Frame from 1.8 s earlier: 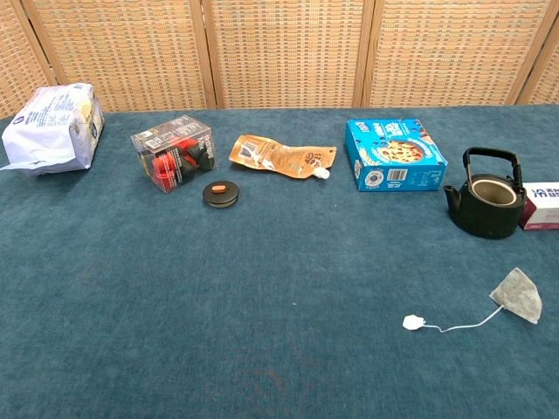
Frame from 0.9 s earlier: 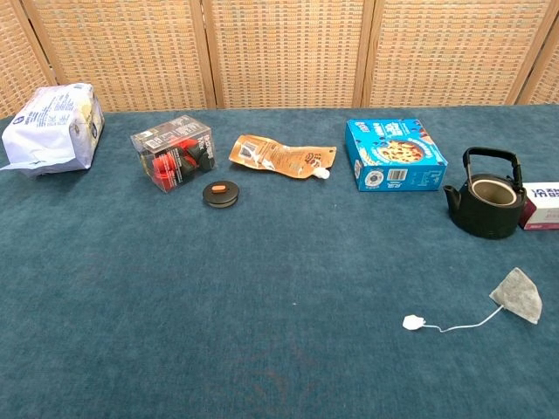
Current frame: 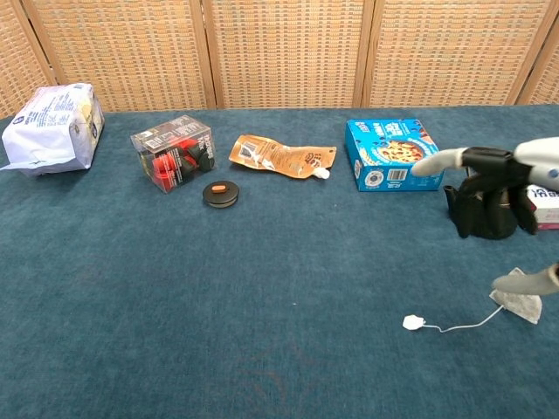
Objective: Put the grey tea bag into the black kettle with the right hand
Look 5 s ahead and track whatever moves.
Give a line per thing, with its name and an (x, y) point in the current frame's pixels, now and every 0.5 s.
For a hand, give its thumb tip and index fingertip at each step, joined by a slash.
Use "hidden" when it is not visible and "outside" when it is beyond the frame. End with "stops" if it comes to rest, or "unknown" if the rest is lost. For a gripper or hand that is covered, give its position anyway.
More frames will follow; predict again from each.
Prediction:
white and black robot hand: (493, 284)/(412, 171) (444, 304)/(383, 235) (433, 326)/(388, 276) (426, 343)/(396, 311) (426, 341)/(405, 313) (422, 337)/(405, 311) (418, 336)/(405, 311) (416, 335)/(406, 311) (415, 333)/(405, 309) stops

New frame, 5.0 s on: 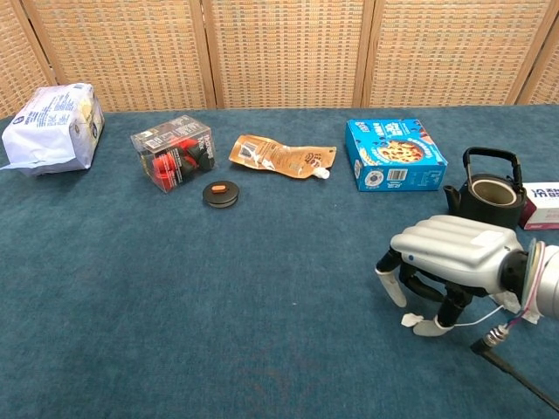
grey tea bag: (517, 297) (517, 297) (517, 297) (510, 291) (461, 264) (446, 229) (441, 186) (479, 166) (485, 169) (475, 170) (493, 178)
white and black robot hand: (413, 329)/(404, 306) (401, 306)/(403, 303) (399, 301)/(400, 298) (407, 261)/(407, 258) (436, 184)/(436, 181) (456, 124)/(456, 120) (476, 79)/(476, 76) (511, 56)/(511, 53) (537, 71)/(537, 67) (553, 73)/(553, 70) (557, 77)/(557, 74)

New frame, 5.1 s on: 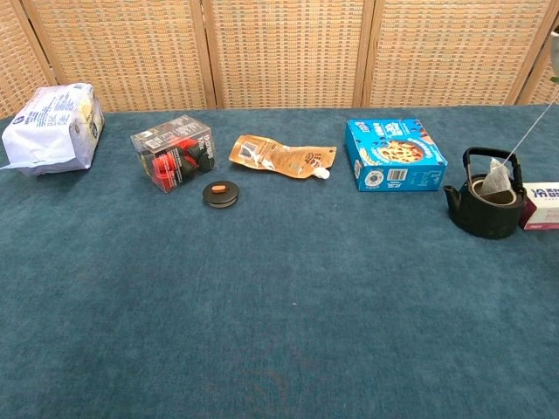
grey tea bag: (496, 180) (489, 189) (489, 190) (488, 192) (488, 192) (488, 192) (487, 192) (487, 193) (491, 197) (493, 199) (495, 201)
white and black robot hand: (557, 80)/(557, 78) (540, 107)/(540, 105) (515, 155)/(514, 152) (491, 169)/(485, 182) (486, 162)/(461, 166) (502, 174)/(477, 182) (517, 177)/(492, 189) (517, 191)/(492, 195) (512, 180)/(489, 188) (508, 174)/(487, 185) (506, 182)/(488, 192)

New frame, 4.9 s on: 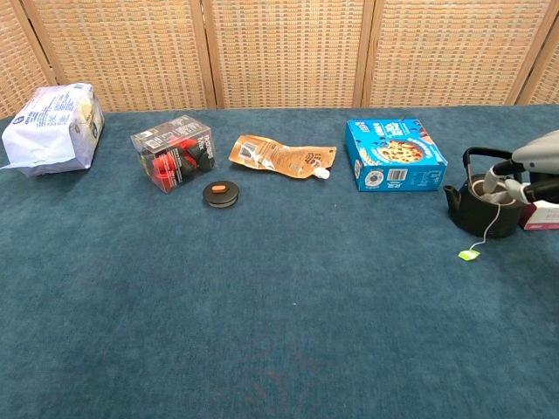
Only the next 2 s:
white and black robot hand: (505, 182)/(486, 192) (512, 182)/(493, 192) (533, 133)/(503, 142) outside outside

